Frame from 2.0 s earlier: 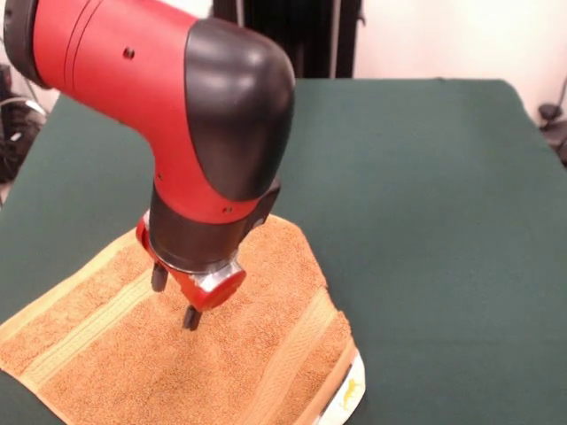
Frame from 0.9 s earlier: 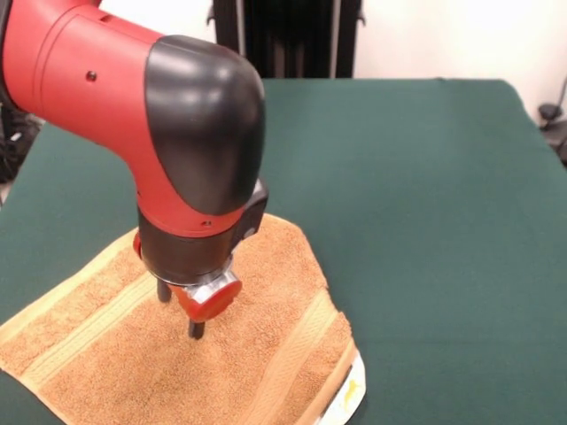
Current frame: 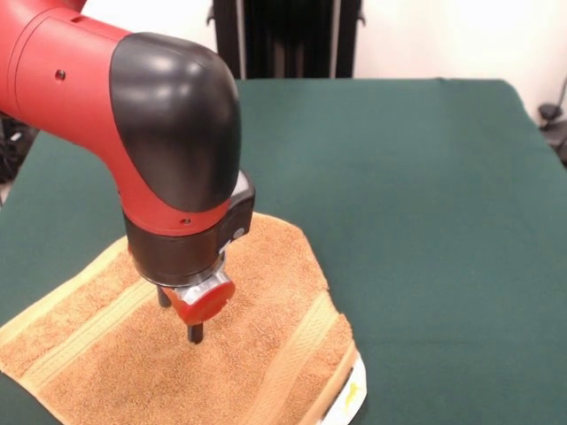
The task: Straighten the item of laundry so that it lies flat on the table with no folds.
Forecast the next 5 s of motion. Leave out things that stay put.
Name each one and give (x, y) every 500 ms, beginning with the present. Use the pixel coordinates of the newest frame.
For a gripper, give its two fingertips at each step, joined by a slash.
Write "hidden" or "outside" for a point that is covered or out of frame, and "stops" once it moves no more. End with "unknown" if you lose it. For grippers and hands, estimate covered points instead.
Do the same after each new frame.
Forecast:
gripper: (187, 335)/(166, 307) (184, 334)/(162, 306) (150, 307)/(129, 279) (61, 264)/(46, 236) (49, 253)/(36, 226) (71, 255)/(59, 230) (58, 226)/(45, 201) (82, 215)/(65, 190) (123, 219)/(104, 195) (184, 220)/(162, 198) (205, 220)/(184, 198)

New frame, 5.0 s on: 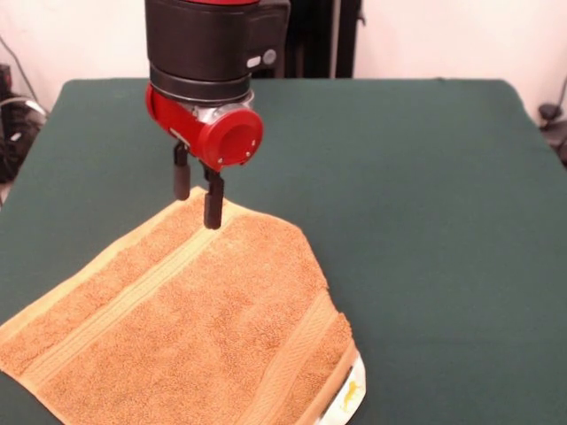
gripper: (205, 220)/(184, 198) (212, 217)/(191, 195) (237, 206)/(216, 184) (263, 200)/(243, 178) (259, 201)/(242, 179) (255, 205)/(240, 183) (263, 191)/(250, 171) (238, 199)/(230, 182) (233, 211)/(229, 196) (283, 215)/(277, 199) (311, 221)/(304, 206)

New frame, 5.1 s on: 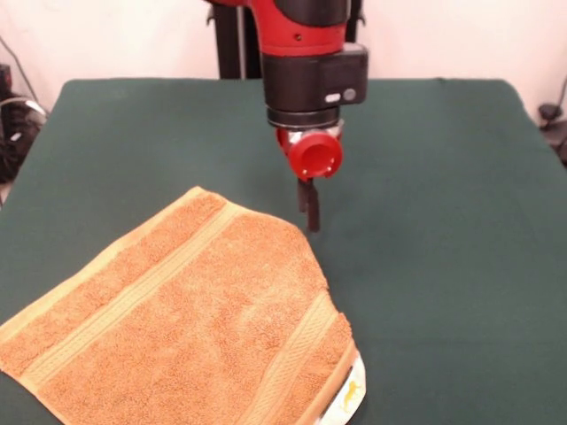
gripper: (310, 226)/(303, 210) (300, 243)/(293, 228) (356, 242)/(344, 228) (380, 239)/(367, 225) (366, 231)/(354, 217) (314, 226)/(305, 211) (258, 225)/(253, 210) (258, 230)/(251, 215) stops

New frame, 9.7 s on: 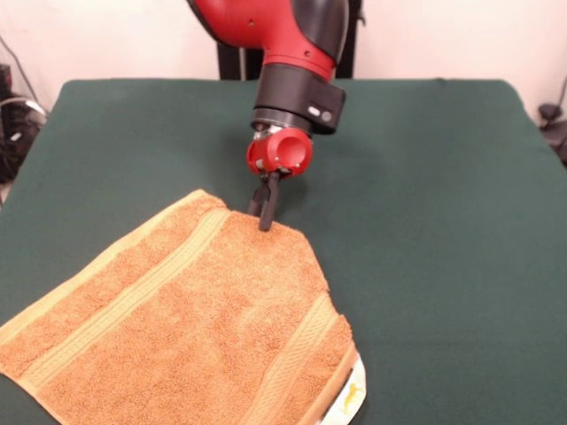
gripper: (261, 226)/(253, 225) (261, 227)/(253, 225) (260, 227)/(253, 226) (258, 226)/(253, 227) (256, 225)/(253, 228) (255, 225)/(253, 230) (253, 227)/(253, 232) (252, 229)/(253, 233) (250, 231)/(253, 234) stops

